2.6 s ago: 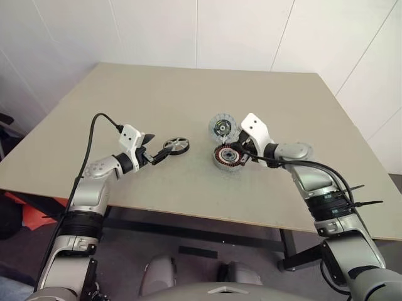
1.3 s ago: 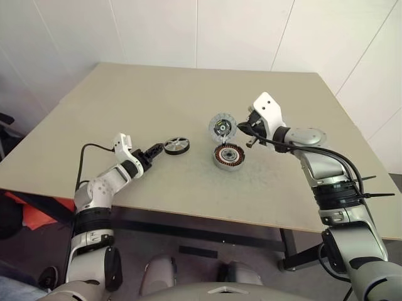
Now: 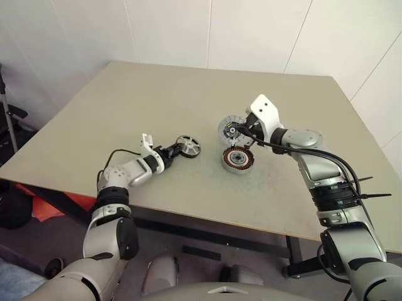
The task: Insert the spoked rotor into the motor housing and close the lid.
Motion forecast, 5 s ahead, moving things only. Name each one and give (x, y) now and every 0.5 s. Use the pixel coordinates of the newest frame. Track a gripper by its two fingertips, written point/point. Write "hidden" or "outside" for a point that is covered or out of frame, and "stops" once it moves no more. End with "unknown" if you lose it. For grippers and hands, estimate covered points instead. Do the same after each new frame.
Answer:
spoked metal rotor: (188, 147) (213, 134) (240, 146) (238, 153) (236, 155) (236, 156) (233, 156) (232, 156) (233, 156) (233, 155) (229, 154)
round motor housing with copper coils: (238, 160) (234, 159) (234, 159) (235, 159) (234, 159) (235, 159) (233, 159) (232, 159) (233, 159) (233, 158) (229, 157)
round gray motor lid: (232, 130) (229, 128) (229, 128) (229, 128) (229, 128) (230, 128) (228, 128) (227, 128) (228, 128) (228, 128) (225, 127)
left gripper: (184, 145)/(182, 147) (206, 132)/(205, 135) (233, 143)/(231, 146) (233, 149)/(231, 152) (231, 147)/(229, 152) (205, 140)/(203, 141) (194, 136)/(192, 138) (189, 136)/(187, 137) (185, 137)/(183, 137) (178, 136)/(176, 136) (176, 138)/(174, 138)
right gripper: (236, 128)/(237, 126) (271, 124)/(273, 122) (280, 124)/(282, 122) (281, 124)/(282, 122) (279, 125)/(281, 123) (259, 124)/(261, 122) (244, 149)/(246, 147) (238, 154)/(240, 152) (236, 147)/(238, 145) (235, 151)/(236, 149) (230, 154)/(231, 152)

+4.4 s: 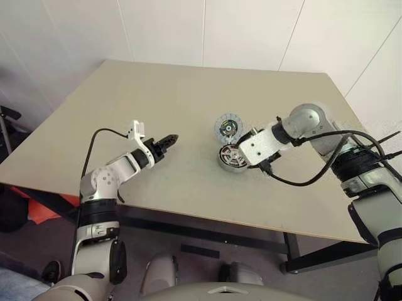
spoked metal rotor: (234, 156) (230, 155) (225, 152) (220, 147) (214, 143) (217, 148) (212, 146) stops
round motor housing with copper coils: (234, 159) (230, 157) (225, 154) (219, 150) (214, 146) (217, 150) (212, 148) stops
round gray motor lid: (229, 128) (225, 127) (223, 125) (221, 122) (219, 120) hidden hidden (241, 137) (242, 136) (241, 135) (229, 137)
left gripper: (178, 135)/(177, 136) (176, 137)/(174, 138) (175, 140)/(173, 140) (175, 143)/(173, 142) (175, 145)/(173, 145) (171, 151)/(169, 150) (171, 156)/(169, 155) (172, 154)/(170, 153) (169, 141)/(167, 141) (184, 133)/(182, 131) (177, 117)/(176, 115)
right gripper: (236, 150)/(237, 148) (231, 153)/(232, 152) (224, 154)/(226, 152) (216, 153)/(217, 151) (208, 151)/(209, 149) (207, 145)/(208, 143) (204, 136)/(205, 134) (179, 125)/(180, 123) (258, 97)/(260, 95) (271, 129)/(273, 127) (239, 138)/(241, 136)

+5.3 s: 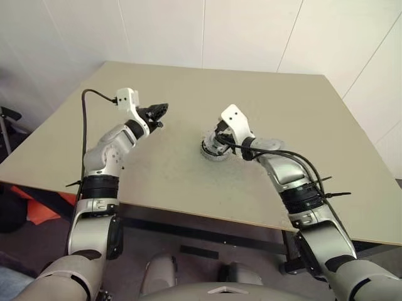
round gray motor lid: (218, 139) (215, 145) stops
left gripper: (168, 105)/(166, 103) (166, 107)/(164, 106) (176, 121)/(174, 120) (182, 131)/(179, 129) (180, 132)/(178, 130) (177, 137)/(175, 136) (171, 145)/(169, 144) (171, 145)/(169, 144) (172, 146)/(170, 145) (172, 147)/(171, 146) (179, 141)/(177, 140)
right gripper: (215, 138)/(217, 136) (213, 139)/(215, 137) (209, 142)/(217, 136) (205, 148)/(217, 137) (202, 149)/(218, 137) (201, 149)/(217, 136) (199, 150)/(215, 136) (201, 147)/(215, 135) stops

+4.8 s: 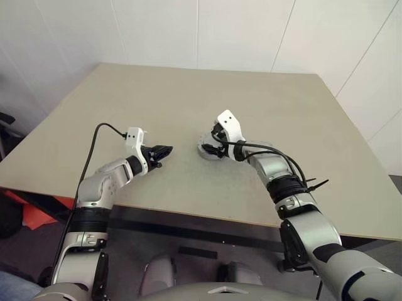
round motor housing with copper coils: (212, 147) (213, 148) (214, 148) (214, 148) (220, 149) (224, 150) (223, 150) (215, 148) (211, 146) (213, 142) (217, 133)
round gray motor lid: (212, 144) (213, 144) (214, 144) (214, 144) (220, 145) (224, 146) (223, 146) (215, 144) (211, 142) (213, 138) (217, 129)
left gripper: (173, 147)/(171, 146) (192, 127)/(190, 127) (204, 136)/(202, 137) (206, 139)/(204, 140) (211, 142)/(210, 143) (214, 143)/(212, 144) (213, 144)/(211, 145) (206, 143)/(204, 144) (200, 140)/(198, 141) (202, 143)/(200, 143) (211, 151)/(210, 151)
right gripper: (202, 145)/(213, 134) (203, 146)/(214, 134) (203, 146)/(214, 134) (203, 146)/(215, 134) (214, 131)/(230, 118) (233, 125)/(250, 120) (230, 144)/(241, 153) (216, 139)/(225, 151) (200, 138)/(209, 153) (198, 133)/(208, 147) (207, 128)/(213, 139)

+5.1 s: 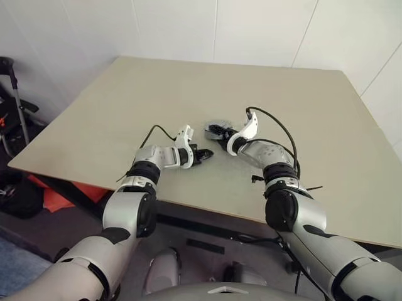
round motor housing with copper coils: (219, 130) (217, 129) (217, 127) (217, 131) (226, 134) (230, 132) (232, 130) (233, 128) (229, 128) stops
round gray motor lid: (218, 127) (216, 124) (215, 123) (215, 127) (227, 129) (231, 128) (233, 126) stops
left gripper: (214, 153)/(212, 153) (214, 153)/(212, 153) (211, 148)/(209, 147) (200, 144)/(199, 142) (192, 145)/(190, 144) (191, 142)/(189, 140) (190, 137)/(188, 137) (189, 137)/(187, 137) (190, 142)/(188, 141) (190, 143)/(188, 142) (191, 145)/(189, 144)
right gripper: (209, 127)/(214, 137) (207, 127)/(214, 137) (207, 126)/(214, 136) (208, 132)/(217, 141) (214, 139)/(227, 130) (220, 135)/(234, 126) (219, 130)/(236, 121) (220, 124)/(237, 117) (222, 127)/(237, 118) stops

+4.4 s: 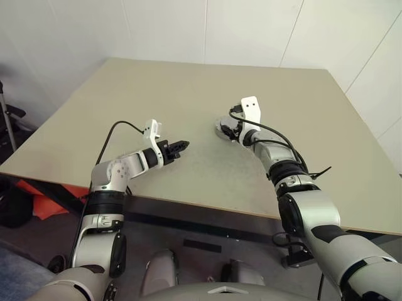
round motor housing with copper coils: (228, 128) (229, 128) (229, 128) (230, 129) (224, 129) (220, 129) (218, 128) (217, 125) (215, 126) (212, 127) (210, 128)
round gray motor lid: (231, 125) (232, 125) (233, 125) (233, 125) (228, 125) (221, 127) (219, 126) (218, 123) (214, 126) (212, 129) (212, 132)
left gripper: (190, 142)/(188, 142) (191, 145)/(189, 144) (191, 147)/(190, 146) (192, 149)/(190, 148) (192, 149)/(190, 148) (192, 149)/(190, 149) (193, 150)/(191, 149) (194, 153)/(192, 153) (194, 155)/(192, 154) (192, 154)/(190, 154) (190, 155)/(188, 154)
right gripper: (221, 126)/(236, 118) (222, 126)/(237, 118) (223, 126)/(237, 118) (224, 127)/(237, 119) (218, 127)/(232, 119) (212, 129)/(225, 119) (211, 130)/(223, 118) (210, 125)/(224, 114) (207, 129)/(220, 117) (206, 134)/(220, 120) (208, 139)/(222, 124)

